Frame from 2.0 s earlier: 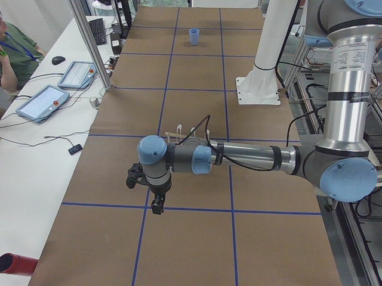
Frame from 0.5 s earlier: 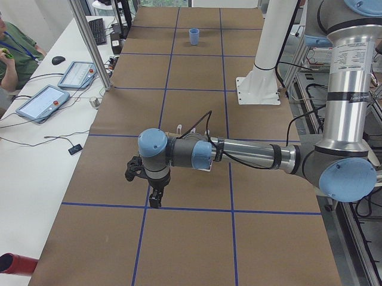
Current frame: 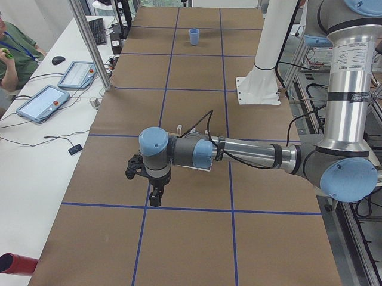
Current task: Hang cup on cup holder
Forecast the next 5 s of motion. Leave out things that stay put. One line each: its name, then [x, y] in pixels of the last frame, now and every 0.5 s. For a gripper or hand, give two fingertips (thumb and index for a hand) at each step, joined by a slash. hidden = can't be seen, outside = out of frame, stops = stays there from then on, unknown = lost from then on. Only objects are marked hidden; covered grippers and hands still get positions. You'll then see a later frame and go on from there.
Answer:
light blue cup: [194, 36] [194, 36] [194, 36] [194, 36] [194, 36] [193, 36] [188, 35] [188, 33] [194, 32] [201, 31] [204, 28]
human hand on the right: [44, 54]/[47, 55] [44, 54]/[47, 55] [44, 54]/[47, 55] [44, 54]/[47, 55] [44, 54]/[47, 55] [44, 54]/[47, 55] [44, 54]/[47, 55] [42, 51]/[43, 52] [37, 45]/[36, 45] [32, 40]/[28, 39] [31, 38]/[27, 37]
robot's left gripper: [159, 204]/[166, 183] [159, 204]/[166, 183] [159, 203]/[166, 183] [159, 203]/[166, 183] [159, 204]/[166, 183] [158, 202]/[165, 182] [149, 186]/[157, 167] [146, 147]/[151, 128] [158, 109]/[160, 90] [168, 72]/[168, 53] [182, 47]/[180, 29]
robot's right gripper: [187, 10]/[184, 6] [192, 22]/[187, 18] [194, 27]/[189, 24] [196, 31]/[191, 28] [194, 32]/[193, 32] [194, 31]/[194, 31] [188, 30]/[188, 30] [186, 28]/[185, 28] [192, 29]/[192, 30] [200, 33]/[200, 33] [207, 32]/[207, 33]

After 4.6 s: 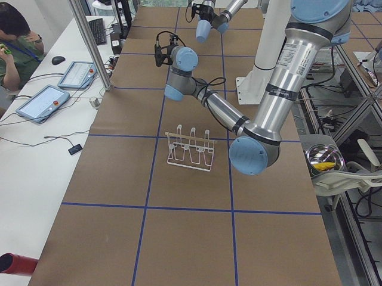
light blue cup: [202, 31] [204, 27] [206, 24] [207, 21] [208, 21] [208, 21] [208, 21] [208, 21] [208, 21] [201, 26] [189, 36]
human hand on the right: [30, 38]/[26, 38] [31, 38]/[28, 36] [32, 37]/[29, 35] [33, 37]/[31, 34] [34, 37]/[31, 34] [34, 37]/[32, 33] [35, 36]/[32, 33] [35, 36]/[33, 32] [35, 35]/[33, 31] [34, 34]/[33, 29] [34, 33]/[33, 28]
robot's left gripper: [171, 63]/[171, 44] [185, 44]/[183, 26] [192, 39]/[188, 22] [199, 37]/[194, 20] [205, 35]/[201, 19] [209, 33]/[204, 16] [209, 33]/[204, 16] [208, 33]/[204, 18] [208, 32]/[205, 20] [204, 34]/[201, 22] [188, 44]/[187, 31]
robot's right gripper: [203, 33]/[203, 34] [207, 31]/[207, 32] [208, 28]/[208, 29] [207, 27]/[207, 27] [207, 27]/[207, 27] [207, 28]/[207, 28] [208, 27]/[207, 28] [208, 27]/[208, 28] [209, 20]/[207, 31] [207, 17]/[205, 32] [188, 15]/[185, 26]

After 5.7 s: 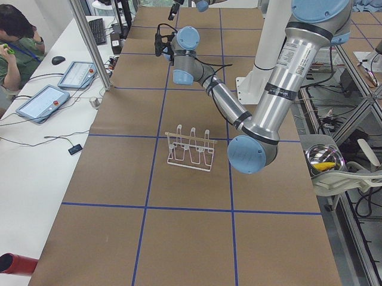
light blue cup: [171, 51] [170, 68] [169, 85] [170, 100] [176, 108] [176, 113] [177, 118] [178, 122] [179, 126] [180, 130] [181, 133]
robot's left gripper: [169, 64]/[170, 51] [162, 77]/[164, 65] [163, 86]/[165, 76] [168, 99]/[170, 90] [174, 109]/[176, 99] [175, 114]/[177, 105] [175, 118]/[177, 109] [176, 122]/[178, 113] [177, 126]/[178, 118] [177, 128]/[179, 120] [176, 128]/[179, 116]
robot's right gripper: [171, 22]/[170, 21] [173, 20]/[171, 15] [179, 15]/[177, 10] [183, 14]/[182, 9] stops

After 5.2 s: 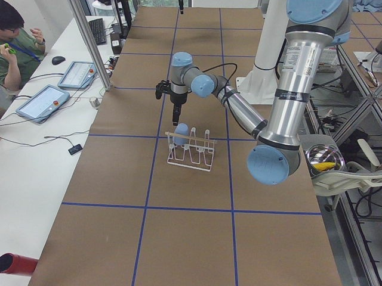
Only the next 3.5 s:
human hand on the right: [33, 34]/[30, 29] [38, 44]/[38, 42] [44, 54]/[46, 54] stops
robot's left gripper: [176, 126]/[178, 114] [165, 127]/[169, 114] [154, 158]/[159, 141] [152, 192]/[156, 172] [163, 208]/[165, 187] stops
robot's right gripper: [183, 15]/[183, 10] [184, 15]/[184, 10] [186, 13]/[185, 7] [190, 9]/[191, 3] [195, 6]/[195, 1] stops

